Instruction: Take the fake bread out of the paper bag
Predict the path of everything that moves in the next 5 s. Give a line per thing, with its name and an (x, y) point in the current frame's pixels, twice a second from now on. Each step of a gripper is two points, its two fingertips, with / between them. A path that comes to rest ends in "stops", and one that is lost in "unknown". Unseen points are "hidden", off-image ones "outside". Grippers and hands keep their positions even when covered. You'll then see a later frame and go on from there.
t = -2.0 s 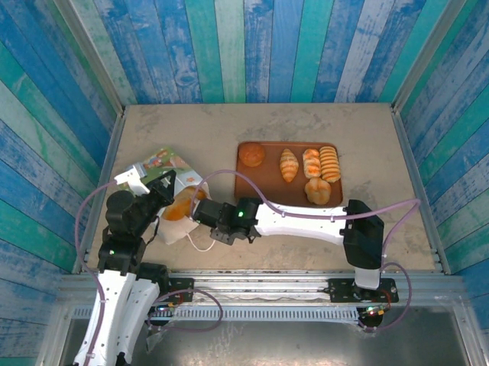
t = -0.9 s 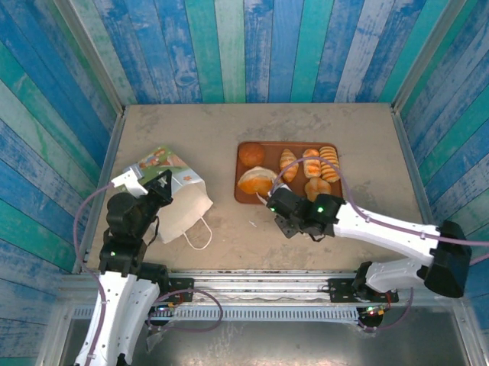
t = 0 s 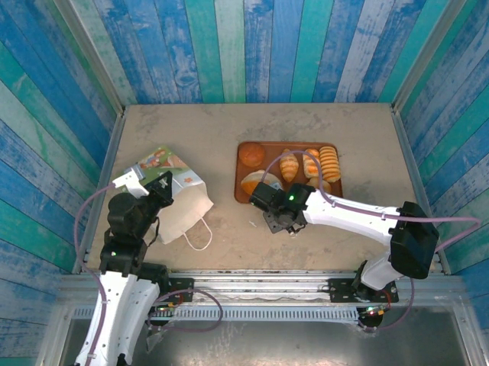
white-tipped metal tongs: (276, 208) (275, 199) (276, 200) (278, 202) (277, 201) (277, 191) (255, 205) (227, 230) (211, 232) (196, 223) (183, 207)
robot's right gripper: (275, 220)/(286, 214) (275, 209)/(291, 202) (276, 210)/(290, 204) (277, 214)/(287, 210) (275, 213)/(287, 209) (278, 203)/(288, 198) (261, 218)/(269, 211) (231, 242)/(237, 232) (217, 245)/(224, 236) (196, 231)/(205, 225) (180, 217)/(191, 214)

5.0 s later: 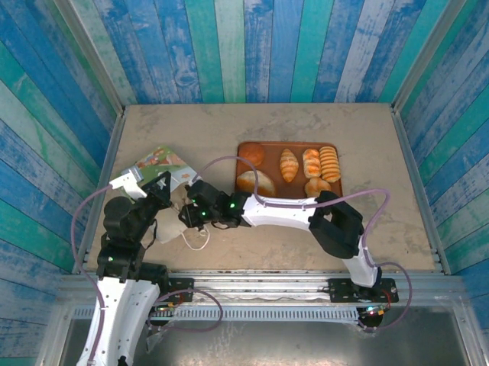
printed paper bag: (163, 191) (154, 185) (153, 184) (156, 185) (159, 187) (163, 184) (167, 182) (168, 182) (168, 183) (167, 185) (175, 175)
large orange croissant: hidden hidden hidden hidden hidden hidden (171, 205) (171, 206) (172, 208) (172, 210) (186, 194)
white-tipped metal tongs: (183, 207) (168, 197) (167, 196) (173, 197) (180, 198) (183, 213) (187, 227) (188, 228) (190, 225) (191, 223) (206, 209)
robot's right gripper: (181, 217)/(191, 214) (168, 209)/(178, 209) (165, 207)/(176, 208) (165, 205)/(171, 205) (179, 205)/(184, 203) (205, 208)/(209, 203) (199, 240)/(201, 234) (203, 240)/(207, 231) (205, 227)/(215, 219) (191, 235)/(201, 228) (207, 223)/(215, 216)

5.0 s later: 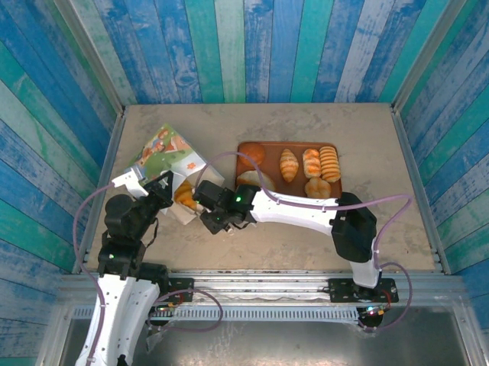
printed paper bag: (175, 175) (175, 172) (171, 175) (167, 182) (166, 186) (166, 186) (167, 186) (168, 185) (172, 180) (171, 177) (169, 185)
large orange croissant: (186, 194) (194, 191) (188, 194) (184, 195) (183, 195) (186, 196) (192, 196) (206, 193) (227, 186) (254, 173) (279, 178)
white-tipped metal tongs: (206, 209) (212, 206) (206, 208) (206, 209) (209, 210) (214, 213) (222, 215) (237, 216) (259, 213) (281, 203) (299, 204)
robot's right gripper: (207, 223)/(215, 216) (215, 218)/(224, 208) (208, 223)/(217, 214) (210, 221)/(217, 214) (214, 223)/(220, 217) (218, 226)/(224, 219) (224, 226)/(230, 219) (240, 229)/(246, 222) (264, 223)/(270, 217) (273, 222)/(280, 216) (309, 213)/(318, 211)

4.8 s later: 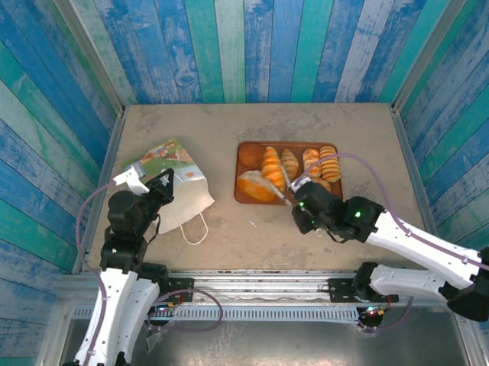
large orange croissant: (273, 169) (289, 191) (295, 194) (294, 186) (293, 181) (291, 184) stops
white-tipped metal tongs: (295, 199) (306, 213) (310, 213) (308, 206) (306, 200) (303, 202) (302, 202) (299, 198) (301, 198) (304, 198) (327, 194)
robot's right gripper: (294, 211)/(302, 207) (309, 227)/(318, 225) (304, 224)/(313, 222) (294, 216)/(302, 214) (303, 210)/(312, 208) (294, 212)/(307, 210) (298, 211)/(306, 210) (292, 207)/(305, 209) (301, 204)/(313, 205) (297, 209)/(308, 209) (323, 190)/(335, 191)

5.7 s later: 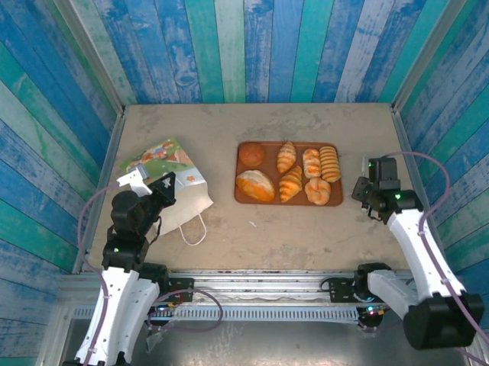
printed paper bag: (169, 184) (169, 184) (169, 184) (172, 183) (174, 183) (176, 182) (177, 181) (180, 175) (186, 165) (189, 157) (189, 150)
robot's left gripper: (174, 174)/(174, 174) (174, 176)/(174, 176) (174, 173)/(174, 173) (174, 168)/(174, 168) (173, 147)/(173, 147) (174, 137)/(174, 137) (173, 136)/(173, 136) (173, 130)/(173, 130) (176, 107)/(176, 107) (175, 91)/(175, 91) (177, 88)/(177, 88)
robot's right gripper: (360, 187)/(372, 191) (352, 198)/(365, 203) (353, 196)/(371, 202) (355, 189)/(377, 197) (326, 171)/(341, 174) (236, 206)/(248, 200) (211, 202)/(217, 200) (209, 173)/(211, 172) (218, 139)/(220, 139) (218, 112)/(219, 112) (226, 108)/(241, 107)

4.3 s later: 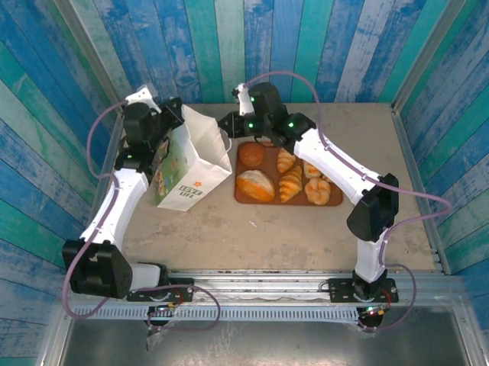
printed paper bag: (189, 159) (189, 153) (189, 147) (195, 141) (205, 128) (212, 133) stops
robot's left gripper: (179, 99)/(179, 99) (175, 87)/(175, 87) (179, 88)/(179, 88) (178, 89)/(178, 89) (169, 84)/(169, 84) (170, 90)/(174, 86) (153, 108)/(172, 95) (129, 151)/(150, 136) (135, 181)/(157, 168) (145, 177)/(170, 170) (146, 167)/(171, 162)
robot's right gripper: (219, 124)/(221, 124) (220, 111)/(230, 110) (223, 114)/(238, 114) (230, 105)/(230, 105) (232, 94)/(232, 94) (228, 92)/(234, 92) (265, 94)/(296, 89) (346, 139)/(380, 141) (341, 173)/(370, 175) (327, 167)/(355, 164) (330, 164)/(358, 162)

